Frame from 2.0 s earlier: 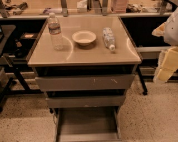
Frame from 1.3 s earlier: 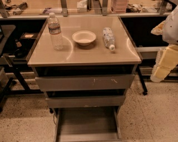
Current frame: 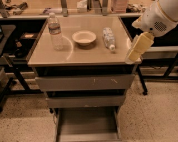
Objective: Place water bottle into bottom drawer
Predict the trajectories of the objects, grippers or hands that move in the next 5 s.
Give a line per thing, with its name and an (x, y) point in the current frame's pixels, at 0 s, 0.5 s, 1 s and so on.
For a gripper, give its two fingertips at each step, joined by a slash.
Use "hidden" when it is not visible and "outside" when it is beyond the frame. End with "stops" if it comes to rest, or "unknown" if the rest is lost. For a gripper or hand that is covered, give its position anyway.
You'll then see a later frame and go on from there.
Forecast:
robot gripper with yellow fingers: (128, 62)/(132, 25) (116, 59)/(126, 24) (104, 54)/(117, 23) (98, 52)/(111, 23) (99, 52)/(112, 24) (87, 49)/(100, 21) (76, 45)/(89, 17) (69, 43)/(83, 16) (69, 43)/(82, 17) (60, 38)/(72, 14) (58, 35)/(70, 12)

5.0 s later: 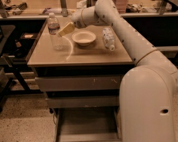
clear water bottle with red and blue label: (55, 32) (55, 32) (55, 32) (55, 32) (55, 32) (55, 32) (55, 32) (55, 32) (55, 32) (59, 33) (64, 36)
robot gripper with yellow fingers: (58, 35)/(70, 12) (56, 36)/(68, 13) (52, 37)/(63, 14) (49, 37)/(60, 16) (48, 38)/(58, 17) (46, 38)/(54, 19) (46, 34)/(52, 22) (47, 33)/(51, 23) (47, 32)/(51, 23) (50, 32)/(55, 23) (55, 36)/(60, 26)

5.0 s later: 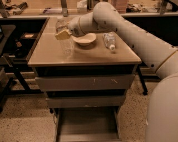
clear water bottle with red and blue label: (64, 36) (63, 38) (62, 40) (63, 45) (68, 57) (73, 69) (76, 77) (77, 88) (75, 96) (76, 99) (79, 107)
robot gripper with yellow fingers: (55, 36)/(60, 26) (53, 38)/(59, 28) (51, 40)/(57, 29) (52, 45)/(59, 34) (57, 56)/(65, 46) (62, 67)/(70, 58) (65, 74)/(73, 65) (67, 84)/(78, 76) (66, 92)/(80, 84) (67, 94)/(81, 87) (71, 101)/(85, 96)

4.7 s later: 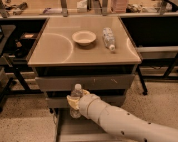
clear water bottle with red and blue label: (77, 102) (81, 110) (81, 113) (81, 114) (81, 119) (84, 118) (84, 122) (85, 126) (85, 129) (85, 128) (86, 126)
robot gripper with yellow fingers: (68, 96)/(82, 90) (73, 104)/(86, 99) (74, 107)/(87, 103) (74, 108)/(87, 105) (75, 112)/(87, 110) (79, 112)/(91, 110) (80, 116)/(91, 115) (80, 120)/(91, 120) (81, 122)/(92, 122) (81, 121)/(92, 122) (82, 120)/(92, 120)

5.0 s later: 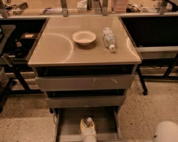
clear water bottle with red and blue label: (86, 126) (86, 125) (87, 123) (89, 123) (91, 123) (90, 123) (90, 123) (90, 124) stops
robot gripper with yellow fingers: (82, 120)/(92, 120) (82, 119)/(92, 119) (83, 118)/(92, 118) (84, 118)/(94, 118) (86, 118)/(95, 118) (86, 118)/(95, 118) (86, 118)/(95, 119) (86, 119)/(95, 119) (86, 119)/(95, 120) stops

